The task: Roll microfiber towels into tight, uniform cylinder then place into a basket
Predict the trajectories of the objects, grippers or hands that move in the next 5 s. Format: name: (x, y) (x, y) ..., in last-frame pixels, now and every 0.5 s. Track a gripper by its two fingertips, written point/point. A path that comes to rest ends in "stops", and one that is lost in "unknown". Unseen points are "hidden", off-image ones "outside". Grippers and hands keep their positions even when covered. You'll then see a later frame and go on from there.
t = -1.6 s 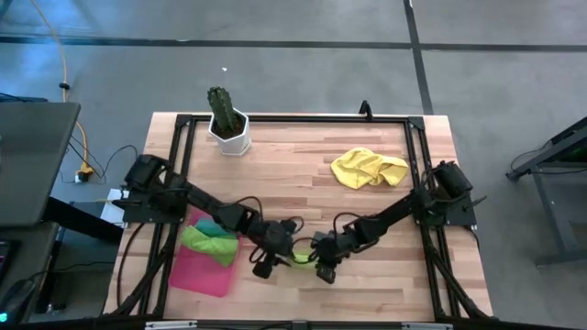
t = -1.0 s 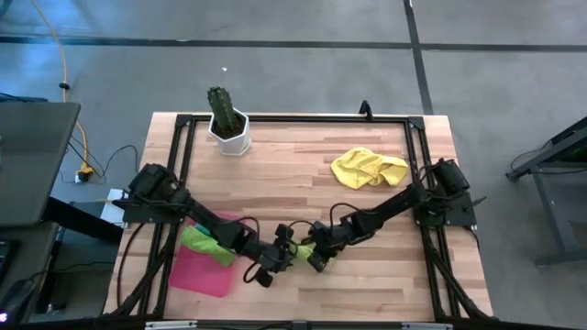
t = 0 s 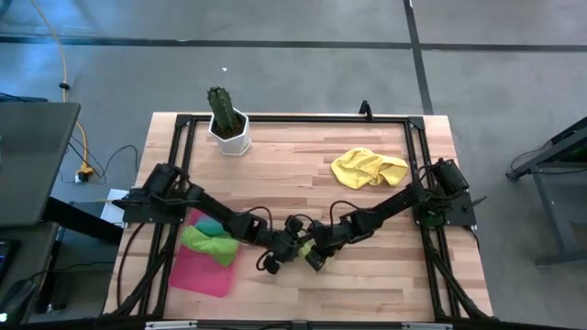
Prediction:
light green rolled towel: (309, 250) (307, 257) (304, 265) (274, 265) (236, 263) (214, 255) (211, 260) stops
robot's left gripper: (302, 245)/(298, 253) (298, 251)/(295, 258) (291, 263)/(291, 264) (280, 246)/(279, 247) (225, 249)/(225, 250) (197, 246)/(198, 247) (203, 256)/(203, 258) (211, 258)/(211, 260) (208, 253)/(209, 264) (225, 242)/(225, 253) (269, 209)/(272, 221)
robot's right gripper: (308, 260)/(308, 260) (307, 262)/(308, 259) (323, 265)/(323, 258) (350, 240)/(351, 231) (370, 226)/(373, 217) (370, 225)/(375, 216) (369, 224)/(373, 215) (369, 224)/(373, 215) (368, 225)/(373, 216) (371, 220)/(375, 211) (373, 198)/(377, 188)

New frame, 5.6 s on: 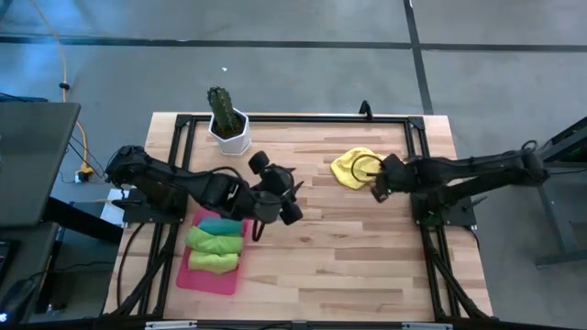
yellow towel: (368, 168) (368, 168) (367, 169) (362, 175) (336, 189) (335, 187) (334, 184) (332, 192) (330, 199) (328, 205) (328, 205)
robot's left gripper: (296, 169)/(303, 180) (300, 169)/(307, 180) (299, 168)/(306, 180) (298, 169)/(304, 181) (297, 169)/(303, 181) (297, 170)/(303, 181) (299, 179)/(304, 191) (287, 183)/(291, 195) (287, 192)/(290, 203) (307, 206)/(308, 217) (305, 208)/(307, 220)
robot's right gripper: (381, 179)/(388, 174) (375, 166)/(383, 162) (371, 171)/(375, 164) (360, 186)/(365, 180) (341, 196)/(344, 189) (343, 190)/(343, 189) (345, 175)/(345, 175) (334, 191)/(334, 191) (329, 196)/(331, 189) (339, 209)/(338, 200) (335, 208)/(334, 200)

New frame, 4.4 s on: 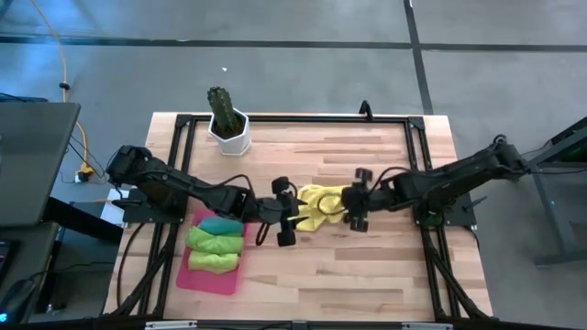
robot's left gripper: (307, 205)/(309, 217) (305, 208)/(307, 220) (305, 208)/(307, 219) (304, 205)/(306, 217) (307, 199)/(309, 210) (310, 199)/(313, 211) (315, 196)/(319, 206) (316, 198)/(316, 199) (317, 203)/(317, 203) (318, 207)/(318, 207) (322, 210)/(322, 210)
robot's right gripper: (342, 204)/(344, 194) (337, 210)/(335, 202) (330, 203)/(329, 196) (327, 201)/(327, 200) (322, 199)/(322, 199) (319, 196)/(319, 196) (318, 196)/(318, 196) (318, 198)/(318, 198) (325, 207)/(327, 198) (343, 218)/(347, 208) (345, 230)/(350, 222)

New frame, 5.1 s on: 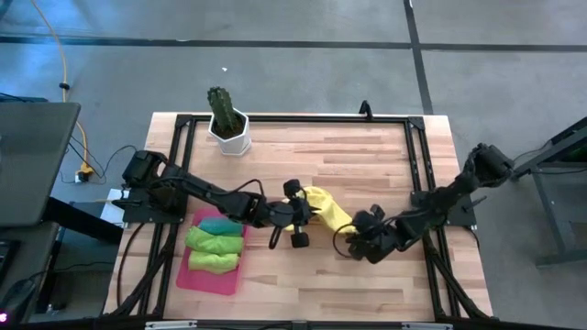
yellow towel: (321, 212) (322, 212) (323, 213) (324, 212) (322, 212) (317, 205) (313, 184) (315, 186) (313, 186) (318, 176) (324, 165)
robot's left gripper: (321, 210)/(321, 210) (328, 201)/(328, 201) (328, 194)/(328, 194) (327, 193)/(327, 193) (320, 192)/(320, 192) (311, 190)/(311, 190) (295, 162)/(295, 162) (293, 156)/(293, 156) (295, 159)/(295, 159) (298, 156)/(298, 156) (300, 140)/(300, 140)
robot's right gripper: (344, 233)/(349, 224) (341, 233)/(345, 224) (348, 230)/(352, 220) (351, 227)/(352, 225) (351, 225)/(351, 224) (350, 199)/(350, 199) (358, 161)/(358, 161) (356, 151)/(356, 151) (357, 150)/(357, 150) (356, 158)/(356, 158) (359, 131)/(359, 131)

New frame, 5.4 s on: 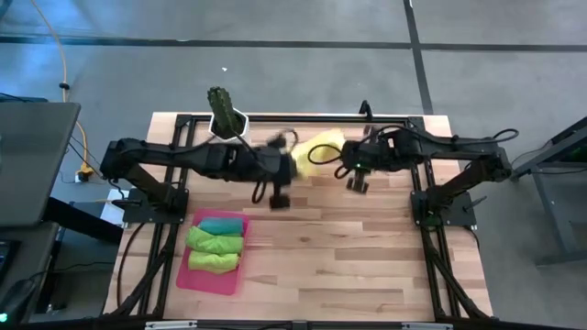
yellow towel: (317, 153) (324, 191) (320, 141) (318, 197) (318, 166) (317, 138) (313, 164) (310, 188) (309, 198) (310, 205) (309, 215)
robot's left gripper: (303, 173)/(303, 173) (304, 185)/(304, 185) (296, 123)/(296, 123) (302, 192)/(302, 192) (293, 142)/(293, 142) (297, 102)/(297, 102) (292, 179)/(292, 179) (289, 208)/(289, 208) (289, 221)/(289, 221) (288, 225)/(288, 225) (286, 233)/(286, 233)
robot's right gripper: (351, 157)/(351, 157) (347, 164)/(347, 164) (358, 123)/(358, 123) (340, 179)/(340, 179) (350, 147)/(350, 147) (356, 105)/(356, 105) (350, 174)/(350, 174) (347, 204)/(347, 204) (345, 221)/(345, 221) (346, 229)/(346, 225) (351, 241)/(351, 233)

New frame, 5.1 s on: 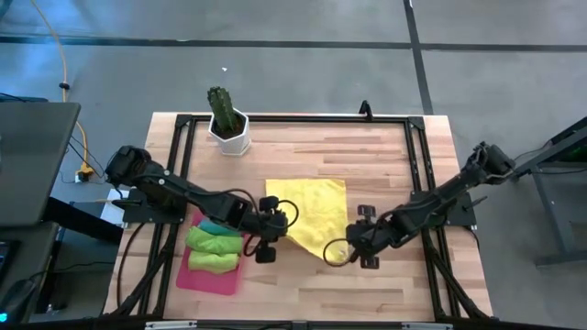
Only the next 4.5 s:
yellow towel: (308, 216) (307, 222) (306, 224) (306, 224) (306, 224) (306, 225) (306, 227) (306, 228) (306, 226) (306, 223)
robot's left gripper: (285, 235)/(285, 235) (285, 239)/(285, 239) (288, 246)/(288, 246) (289, 246)/(289, 246) (289, 248)/(289, 248) (286, 256)/(286, 256) (287, 258)/(287, 258) (287, 258)/(287, 258) (288, 265)/(288, 265) (289, 251)/(289, 251)
robot's right gripper: (352, 243)/(351, 235) (348, 255)/(347, 247) (349, 257)/(348, 249) (345, 257)/(345, 250) (346, 259)/(345, 251) (348, 264)/(347, 256) (349, 264)/(347, 256) (350, 260)/(349, 256) (352, 263)/(352, 263) (347, 237)/(347, 237)

